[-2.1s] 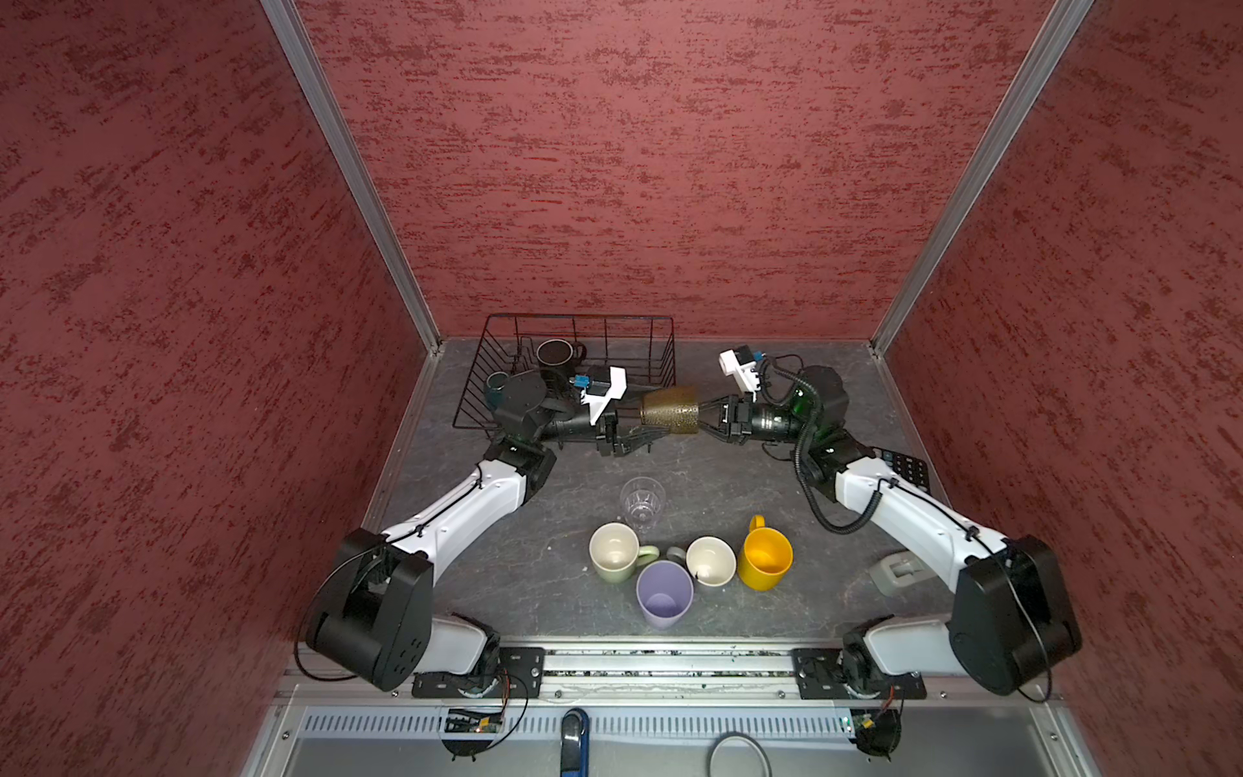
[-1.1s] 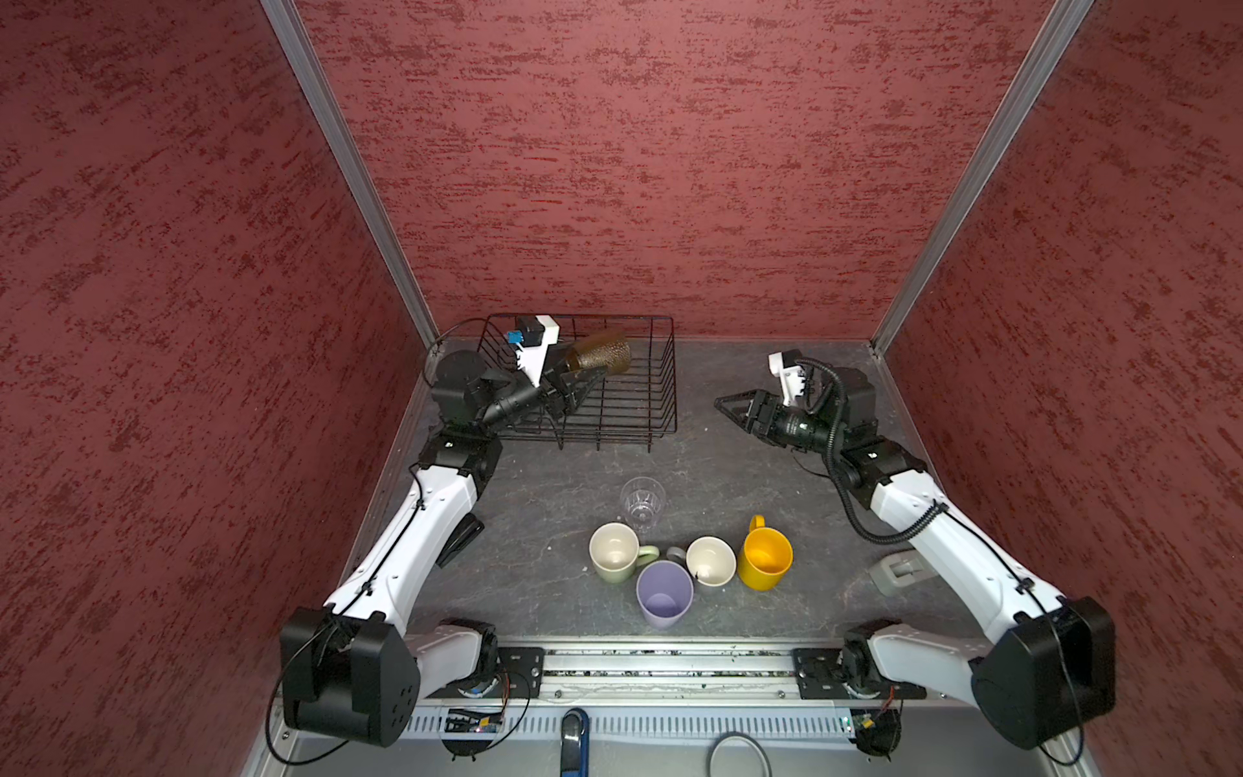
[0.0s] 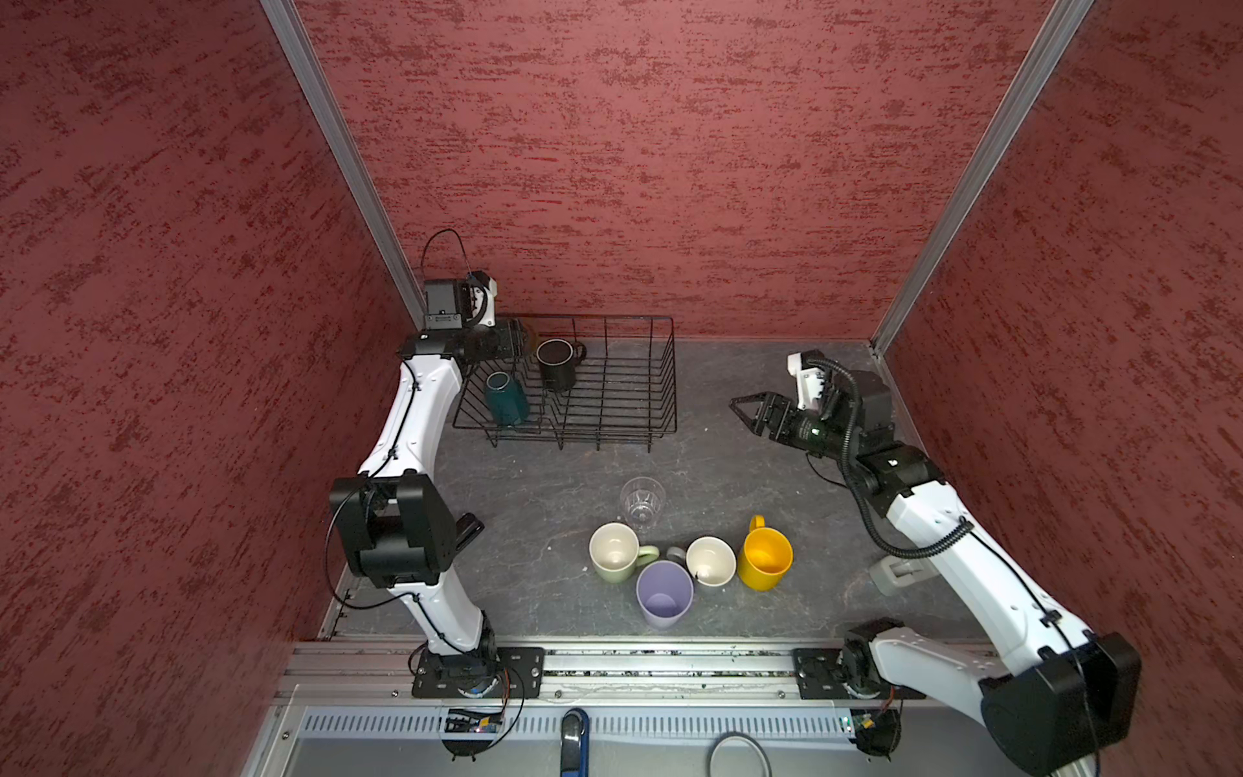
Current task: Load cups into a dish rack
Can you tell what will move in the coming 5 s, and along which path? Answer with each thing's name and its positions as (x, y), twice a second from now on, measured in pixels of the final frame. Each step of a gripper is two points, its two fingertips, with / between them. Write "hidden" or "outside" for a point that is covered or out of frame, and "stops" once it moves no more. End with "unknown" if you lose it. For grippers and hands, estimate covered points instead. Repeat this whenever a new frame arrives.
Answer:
amber tumbler: (511, 338) (514, 344) (517, 349) (520, 356) stops
robot's left gripper: (496, 337)/(525, 334) (496, 330)/(526, 331) (503, 337)/(532, 340) (503, 346)/(531, 349) (505, 358)/(533, 361) (503, 360)/(530, 363) (500, 365)/(534, 367) (495, 359)/(532, 361) (456, 286)/(515, 289) (476, 331)/(526, 331) (484, 343)/(531, 341)
robot's right gripper: (732, 403)/(756, 412) (734, 404)/(759, 413) (735, 407)/(762, 416) (735, 409)/(763, 419) (735, 411)/(763, 421) (735, 411)/(762, 422) (734, 411)/(762, 422) (734, 415)/(761, 424) (708, 439)/(736, 441) (665, 478)/(693, 474) (655, 498)/(678, 493)

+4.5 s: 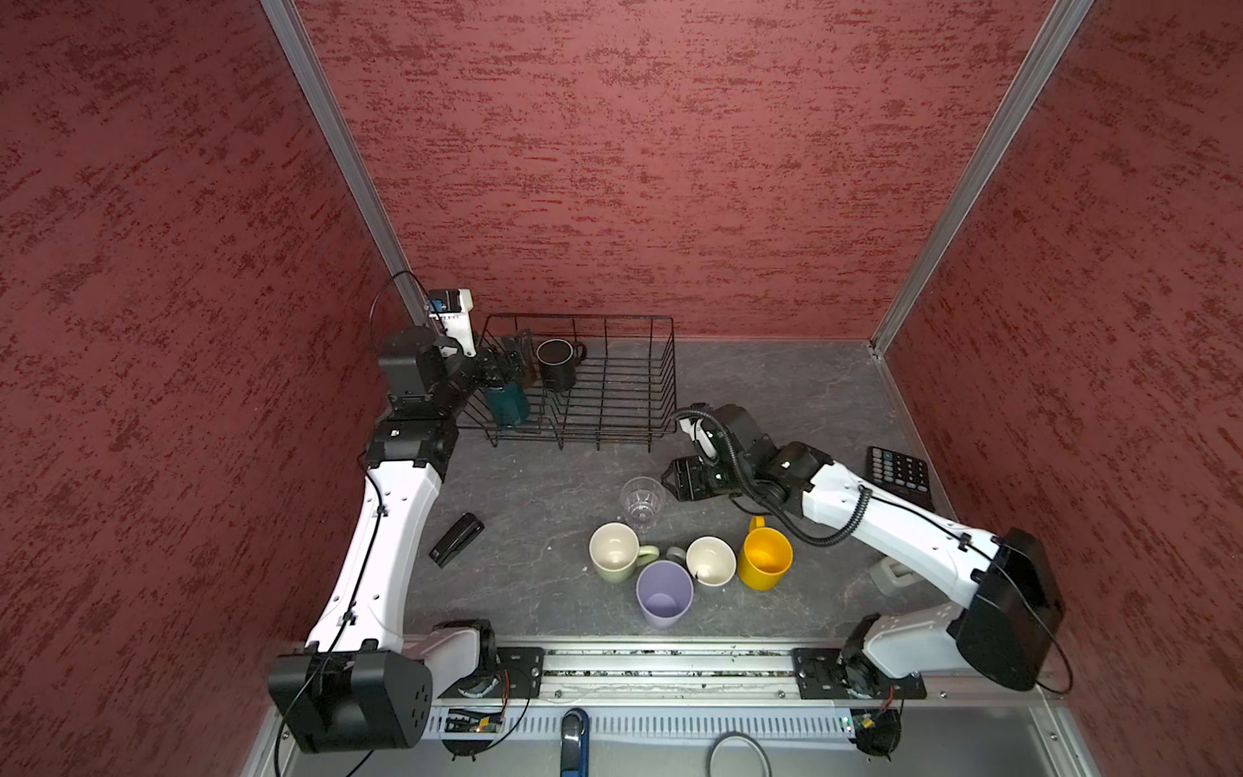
clear glass tumbler: (643, 501) (643, 501) (643, 500) (645, 496) (680, 470) (715, 444) (706, 417) (685, 409) (667, 419) (655, 425) (651, 424)
robot's left gripper: (478, 333)/(528, 333) (484, 342)/(531, 341) (480, 345)/(527, 342) (478, 345)/(525, 343) (480, 344)/(525, 341) (509, 346)/(552, 356) (608, 394)/(634, 437) (631, 397)/(647, 447) (642, 396)/(654, 449) (653, 404)/(660, 455) (659, 409)/(663, 454)
robot's right gripper: (663, 479)/(691, 475) (655, 498)/(678, 493) (650, 491)/(666, 487) (659, 490)/(662, 489) (681, 482)/(684, 482) (746, 449)/(748, 449) (723, 412)/(725, 413) (701, 407)/(701, 408) (681, 421)/(681, 422) (667, 426)/(667, 426) (661, 428)/(661, 428)

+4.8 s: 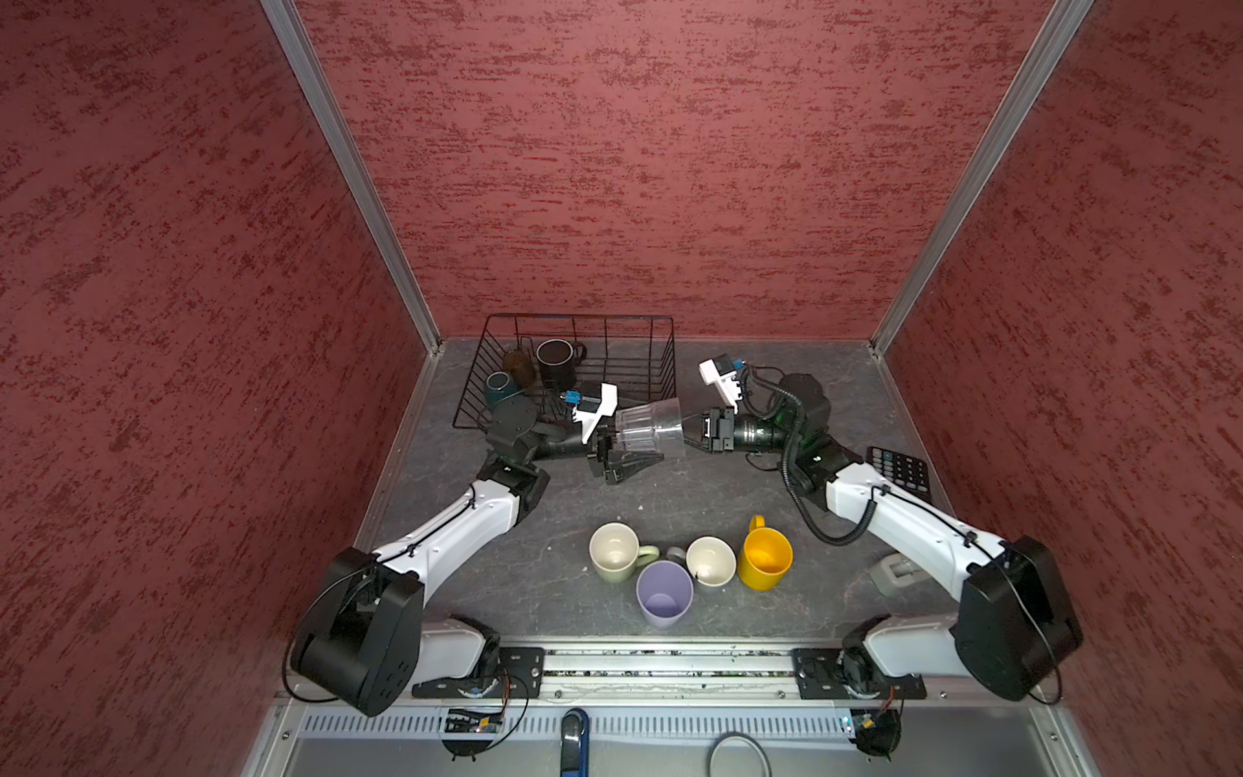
clear glass tumbler: (651, 425) (651, 422) (651, 420) (634, 409) (612, 394) (587, 380) (555, 369) (552, 373) (549, 381) (549, 389) (550, 395)
robot's left gripper: (658, 407)/(662, 456) (660, 407)/(663, 451) (659, 406)/(663, 449) (656, 402)/(664, 443) (637, 392)/(648, 431) (583, 375)/(605, 398) (546, 378)/(576, 384) (532, 379)/(566, 379) (524, 382)/(560, 383) (528, 388)/(563, 393) (527, 389)/(562, 396)
robot's right gripper: (662, 428)/(662, 428) (661, 426)/(661, 426) (659, 425)/(660, 425) (656, 425)/(656, 428) (666, 416)/(670, 421) (716, 403)/(739, 412) (730, 401)/(757, 412) (735, 405)/(763, 416) stops

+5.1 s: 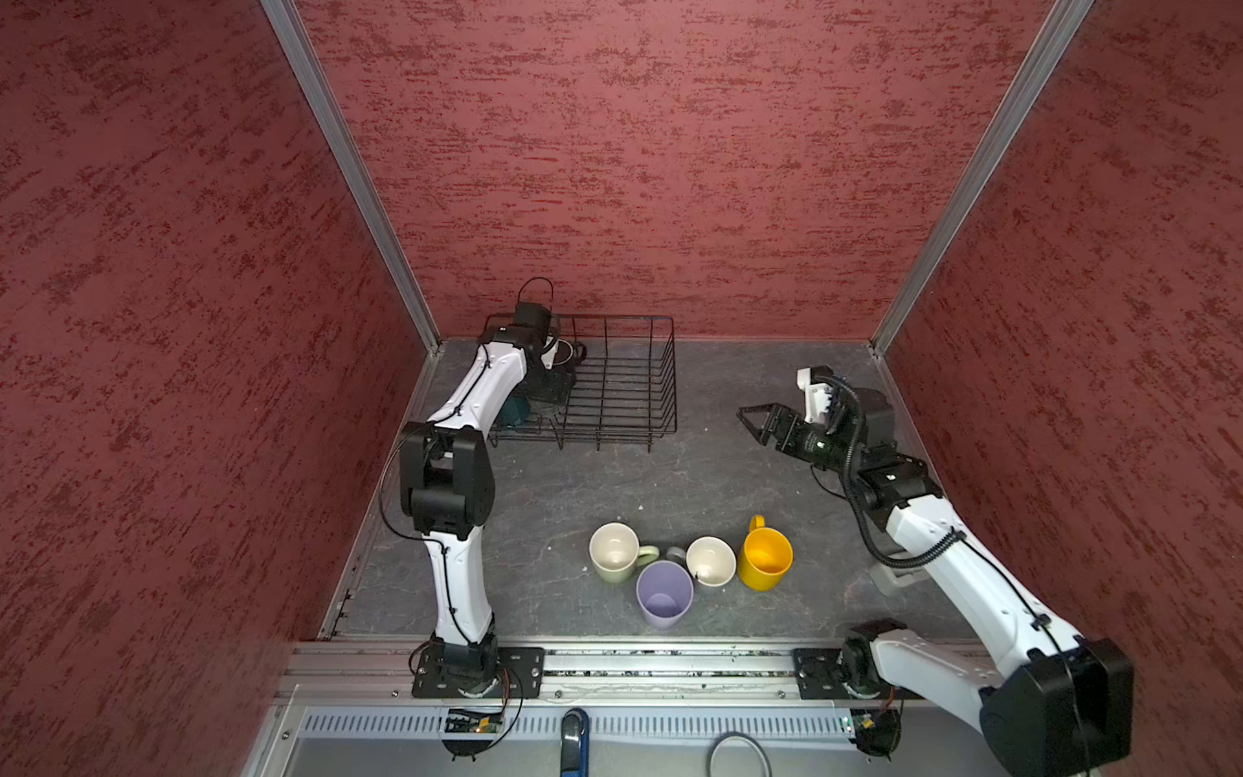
robot's left gripper: (527, 392)/(562, 399) (530, 403)/(564, 406) (530, 405)/(563, 407) (530, 406)/(563, 408) (529, 406)/(565, 408) (527, 412)/(570, 415) (511, 337)/(563, 341) (462, 357)/(514, 350) (447, 362)/(492, 348) stops
robot's right gripper: (739, 412)/(766, 424) (739, 413)/(765, 425) (738, 413)/(765, 426) (737, 417)/(764, 429) (737, 417)/(764, 429) (737, 418)/(764, 430) (733, 427)/(763, 434) (667, 468)/(696, 461) (629, 520)/(655, 507) (622, 536)/(641, 525) (624, 537)/(635, 529)

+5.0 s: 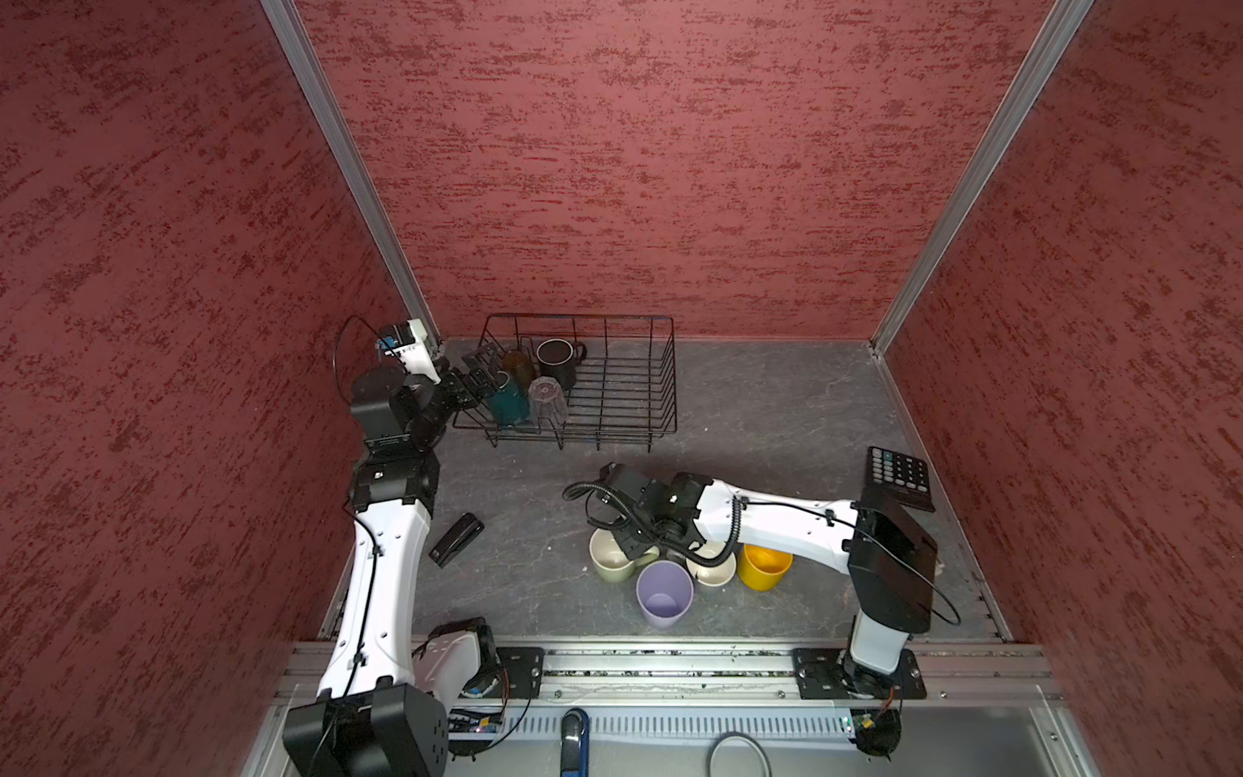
light green mug: (618, 552) (616, 546) (629, 515) (669, 459) (688, 425) (670, 429) (651, 442) (642, 445) stops
robot's left gripper: (448, 359)/(494, 347) (445, 359)/(492, 347) (442, 361)/(488, 351) (486, 358)/(525, 366) (598, 395)/(617, 435) (621, 407)/(631, 453) (629, 413)/(634, 461) (642, 429)/(640, 474) stops
robot's right gripper: (624, 537)/(635, 530) (625, 534)/(629, 531) (639, 515)/(642, 513) (698, 426)/(701, 426) (695, 416)/(697, 416) (679, 423)/(680, 423) (657, 440)/(657, 440) (647, 439)/(647, 439) (641, 443)/(641, 442) stops

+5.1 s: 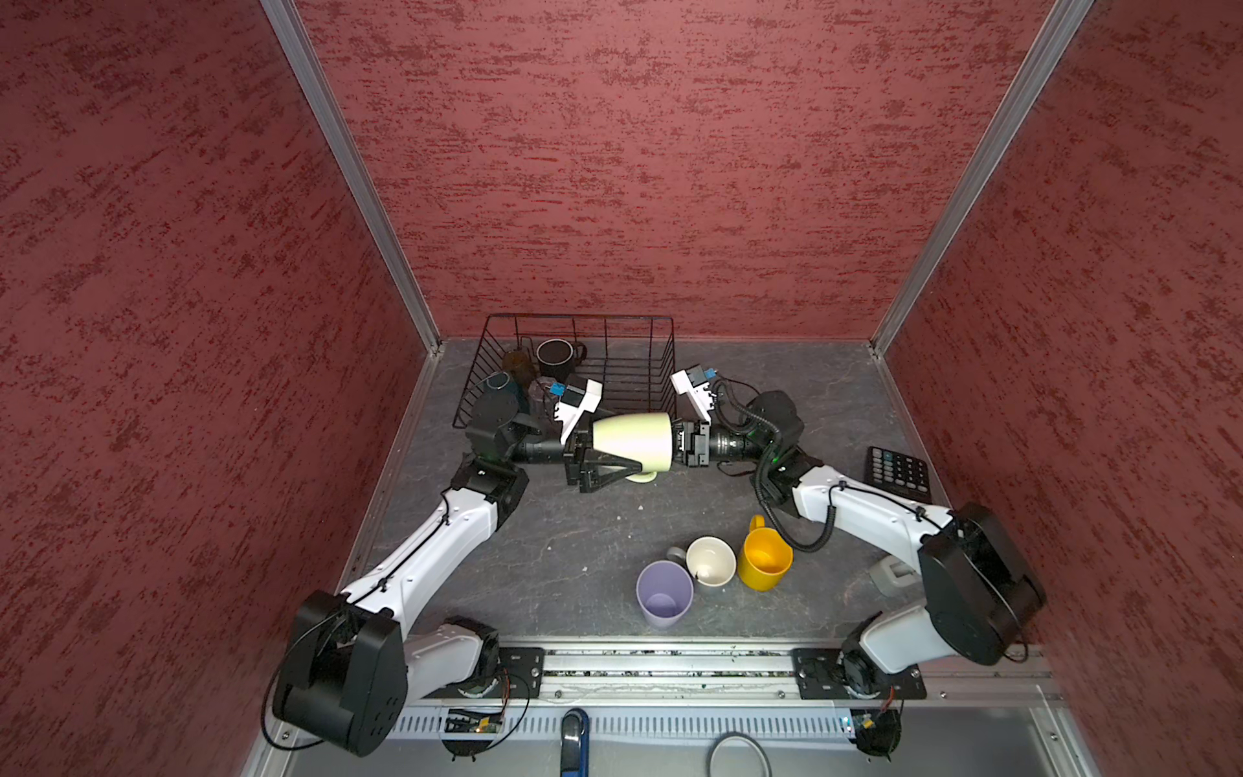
light green mug: (633, 445) (629, 447) (625, 445) (629, 394) (626, 366) (614, 371) (603, 376) (597, 382) stops
robot's left gripper: (642, 426)/(641, 465) (636, 428)/(639, 468) (629, 426)/(637, 466) (621, 384)/(643, 407) (606, 358)/(639, 366) (595, 357)/(631, 361) (584, 363)/(619, 370) (581, 368)/(614, 380) stops
robot's right gripper: (635, 440)/(635, 440) (634, 441)/(634, 440) (663, 420)/(664, 418) (722, 397)/(744, 401) (737, 407)/(768, 413) (740, 409)/(772, 415) (737, 421)/(768, 429) (735, 421)/(765, 430) (728, 423)/(753, 432) (687, 408)/(706, 412) (666, 416)/(680, 418)

